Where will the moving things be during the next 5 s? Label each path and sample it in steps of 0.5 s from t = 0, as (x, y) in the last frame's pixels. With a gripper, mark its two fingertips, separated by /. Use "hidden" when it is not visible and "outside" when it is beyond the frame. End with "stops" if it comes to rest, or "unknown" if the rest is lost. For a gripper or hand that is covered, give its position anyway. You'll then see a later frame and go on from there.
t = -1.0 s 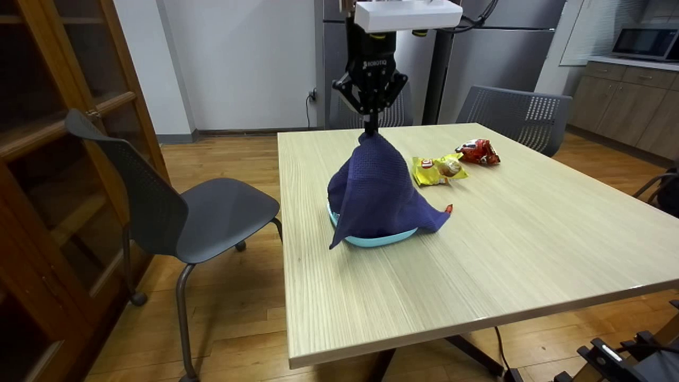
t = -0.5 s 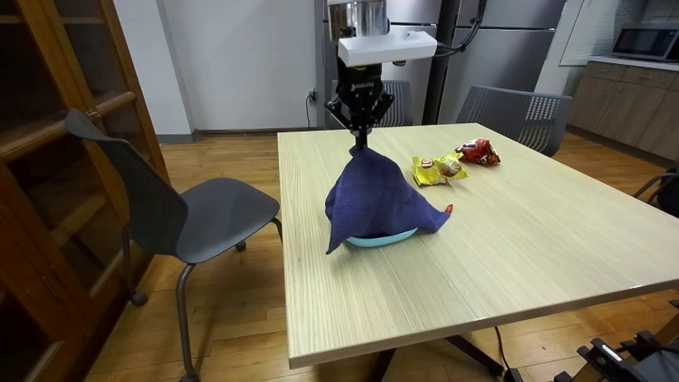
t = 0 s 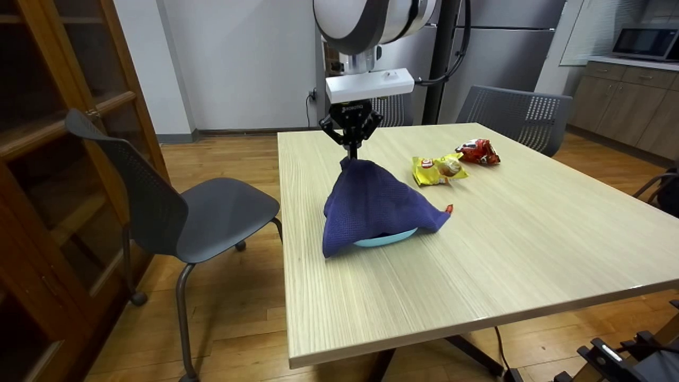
gripper: (353, 159)/(352, 159) (352, 149)/(351, 149) (362, 144)/(345, 147) (370, 137)/(334, 143) (389, 141)/(350, 148) (396, 144)/(357, 152) (396, 144)/(357, 152) (396, 144)/(357, 152) (396, 144)/(357, 152) (398, 145)/(359, 152) (416, 143)/(377, 149)

